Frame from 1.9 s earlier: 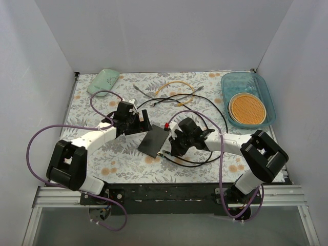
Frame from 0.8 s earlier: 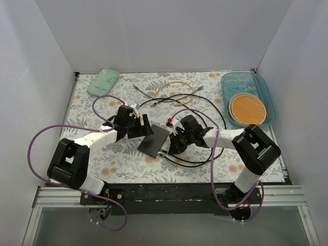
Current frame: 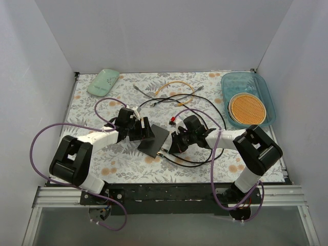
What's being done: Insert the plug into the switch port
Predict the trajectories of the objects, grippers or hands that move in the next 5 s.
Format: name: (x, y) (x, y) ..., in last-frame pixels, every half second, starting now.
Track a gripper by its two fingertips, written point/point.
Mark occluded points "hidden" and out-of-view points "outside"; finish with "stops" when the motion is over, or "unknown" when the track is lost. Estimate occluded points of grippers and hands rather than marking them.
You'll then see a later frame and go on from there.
robot's right gripper: (169, 152)/(169, 152) (168, 152)/(168, 152) (167, 152)/(167, 152) (168, 154)/(168, 154) (168, 152)/(168, 152) (168, 153)/(169, 152) (172, 153)/(177, 148) (169, 157)/(173, 152) (172, 155)/(172, 155) (173, 159)/(173, 159) (170, 160)/(170, 160)

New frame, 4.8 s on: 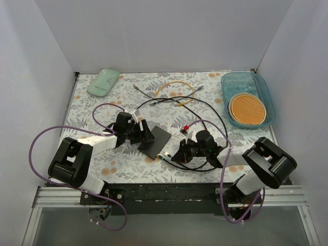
robot's right gripper: (172, 159)/(172, 159) (170, 161)/(170, 161) (169, 158)/(169, 158) (167, 158)/(167, 158) (168, 156)/(168, 156) (167, 156)/(167, 156) (167, 156)/(167, 156) (167, 155)/(167, 155) (165, 155)/(165, 155) stops

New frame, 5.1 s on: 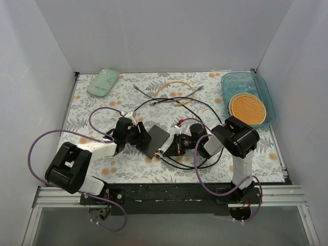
robot's left gripper: (144, 139)/(152, 138) (144, 139)/(153, 137) (144, 140)/(152, 138) (145, 138)/(153, 137) (139, 143)/(155, 140) (141, 140)/(157, 135) (142, 104)/(158, 100) (142, 105)/(157, 105) (148, 86)/(163, 86) (152, 92)/(161, 93) (154, 94)/(157, 94)
robot's right gripper: (163, 154)/(163, 154) (162, 154)/(162, 154) (162, 154)/(162, 154) (161, 156)/(161, 156) (159, 155)/(161, 155) (161, 141)/(171, 139) (185, 122)/(200, 121) (198, 125)/(213, 125) (198, 126)/(213, 127) (199, 128)/(214, 128) (200, 129)/(214, 129)

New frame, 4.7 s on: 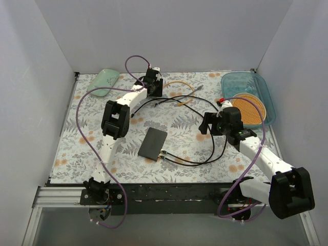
yellow cable: (177, 91) (181, 94) (184, 96) (182, 112) (196, 145) (200, 143) (196, 146) (192, 150) (192, 150) (195, 151) (197, 148)
robot's left gripper: (152, 94)/(159, 95) (156, 93)/(158, 93) (152, 65)/(154, 65) (156, 105)/(157, 105) (168, 126)/(169, 127) (171, 127)/(171, 128) (169, 127)/(170, 128) (161, 114)/(172, 123) (160, 112)/(171, 118) (161, 111)/(171, 117) (167, 113)/(173, 120)
robot's right gripper: (200, 128)/(214, 128) (199, 128)/(214, 127) (196, 118)/(209, 111) (192, 106)/(202, 91) (175, 116)/(179, 102) (169, 126)/(172, 114) (171, 128)/(173, 120) (173, 127)/(173, 127) (175, 125)/(175, 125) (181, 127)/(181, 127) (184, 125)/(184, 125)

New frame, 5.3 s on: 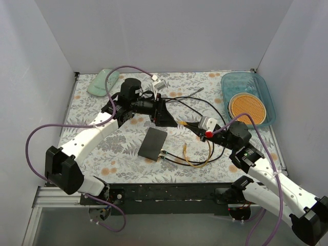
black cable: (181, 128) (181, 128) (181, 128) (181, 128) (181, 128) (181, 128) (181, 128) (181, 128) (180, 130) (180, 134) (180, 137)
black cable: (194, 131) (194, 131) (194, 131) (194, 131) (194, 131) (194, 131) (194, 131) (194, 131) (193, 133) (193, 138) (193, 140)
yellow cable: (196, 147) (195, 147) (194, 147) (192, 146) (191, 144) (189, 143) (199, 120) (198, 141) (190, 152) (184, 155) (179, 150)
robot's left gripper: (173, 119)/(178, 124) (179, 121)/(180, 121) (179, 122)/(179, 122) (178, 122)/(178, 122) (178, 122)/(179, 122) (163, 109)/(176, 112) (139, 103)/(154, 100) (137, 119)/(152, 115) (137, 130)/(152, 126) (140, 135)/(152, 131) (139, 136)/(152, 132)
robot's right gripper: (184, 123)/(184, 123) (184, 124)/(184, 124) (181, 126)/(184, 118) (180, 124)/(181, 123) (180, 124)/(181, 124) (185, 117)/(185, 117) (204, 93)/(204, 93) (199, 120)/(199, 120) (178, 141)/(178, 141) (172, 149)/(172, 149) (196, 105)/(196, 105)

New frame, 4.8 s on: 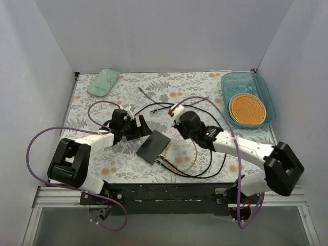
yellow cable: (181, 151) (175, 148) (175, 157) (180, 174) (175, 170) (171, 166) (171, 169) (170, 171) stops
robot's right gripper: (182, 128)/(182, 128) (186, 95)/(186, 95) (165, 141)/(165, 141) (174, 154)/(174, 154) (172, 148)/(172, 148) (170, 145)/(170, 145) (168, 147)/(168, 147) (166, 151)/(166, 151) stops

